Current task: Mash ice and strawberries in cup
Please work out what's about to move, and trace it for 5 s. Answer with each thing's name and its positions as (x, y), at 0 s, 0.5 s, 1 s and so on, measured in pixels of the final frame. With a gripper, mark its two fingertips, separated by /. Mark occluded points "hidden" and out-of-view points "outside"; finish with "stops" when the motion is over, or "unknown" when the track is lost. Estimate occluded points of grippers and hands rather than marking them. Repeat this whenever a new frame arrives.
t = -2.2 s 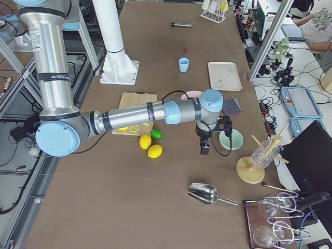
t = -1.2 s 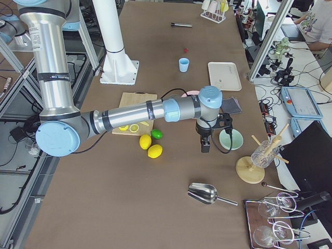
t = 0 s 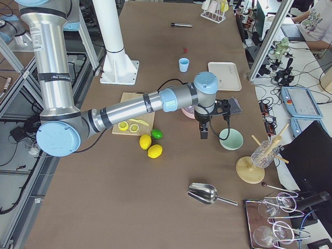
robot's right gripper: (201, 121)/(203, 137) (203, 97)/(202, 111) (197, 93)/(195, 105) (193, 96)/(192, 107) (193, 98)/(192, 108) (193, 100)/(192, 110) (192, 102)/(191, 111) (192, 104)/(191, 113) stops

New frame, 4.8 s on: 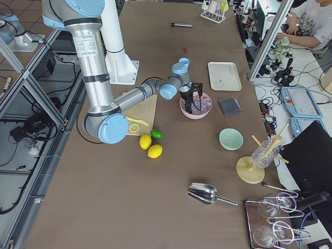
clear ice cube: hidden hidden hidden (191, 105) (188, 90) (184, 68) (183, 63) stops
robot's right gripper: (192, 104)/(191, 113) (191, 104)/(191, 113) (192, 104)/(191, 110) (193, 102)/(192, 107) (196, 86)/(195, 92) (189, 64)/(187, 68) (181, 56)/(179, 60) (183, 57)/(181, 62) stops

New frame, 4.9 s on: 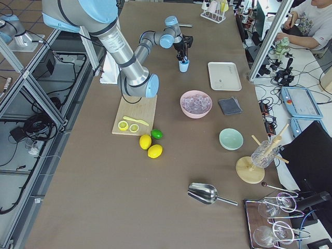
robot's right gripper: (185, 58)/(184, 63) (186, 56)/(183, 64) (189, 57)/(186, 66) (192, 82)/(191, 91) (189, 103)/(189, 114) (191, 95)/(190, 106) (192, 91)/(191, 101) (196, 96)/(195, 106) (199, 98)/(199, 109) stops

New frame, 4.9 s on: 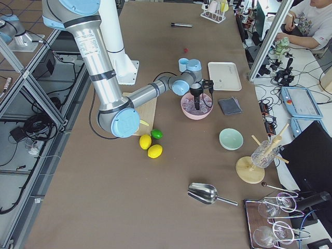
clear ice cube: hidden hidden (197, 107) (197, 107) (197, 107) (197, 107) (196, 107) (195, 106) (195, 105) (196, 99) (197, 91)
robot's right gripper: (198, 100)/(198, 109) (198, 103)/(198, 108) (198, 101)/(198, 106) (198, 100)/(198, 100) (198, 100)/(198, 101) (197, 100)/(197, 106) (197, 100)/(197, 107) (196, 100)/(196, 106) (195, 100)/(195, 106) (195, 101)/(195, 104) (198, 87)/(197, 89)

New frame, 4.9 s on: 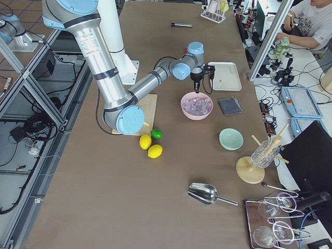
clear ice cube: (197, 93) (194, 79) (191, 64) (188, 55) (184, 60) hidden hidden hidden hidden hidden hidden
robot's left gripper: (206, 6)/(204, 10) (205, 8)/(203, 12) (203, 12)/(201, 16) (202, 13)/(200, 17) (202, 14)/(200, 17) (201, 14)/(199, 18) (200, 20)/(199, 23) (192, 39)/(189, 43) (187, 44)/(185, 49) stops
robot's right gripper: (197, 91)/(197, 94) (193, 64)/(192, 66) (189, 50)/(188, 52) (190, 54)/(189, 56) (186, 59)/(185, 61) (184, 60)/(183, 63) (185, 54)/(181, 62) (191, 68)/(190, 78) (193, 108)/(195, 121) (185, 134)/(188, 150) (187, 133)/(189, 149)

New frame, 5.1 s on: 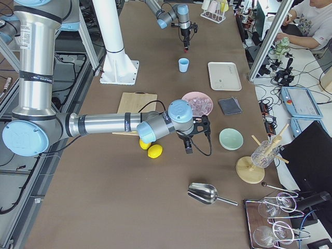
robot's left gripper: (188, 46)/(186, 50) (188, 47)/(187, 52) (188, 48)/(187, 52) (187, 50)/(186, 53) (187, 50)/(186, 52) (189, 48)/(188, 49) (191, 50)/(190, 52) (189, 57)/(188, 59) (188, 58)/(187, 60) (193, 47)/(192, 52) (196, 32)/(196, 37)
robot's right gripper: (187, 132)/(190, 149) (191, 129)/(193, 147) (193, 128)/(195, 146) (194, 128)/(196, 145) (194, 128)/(197, 145) (195, 127)/(197, 145) (196, 125)/(198, 142) (195, 125)/(198, 142) (196, 125)/(198, 142) (196, 122)/(199, 139) (198, 120)/(202, 137)

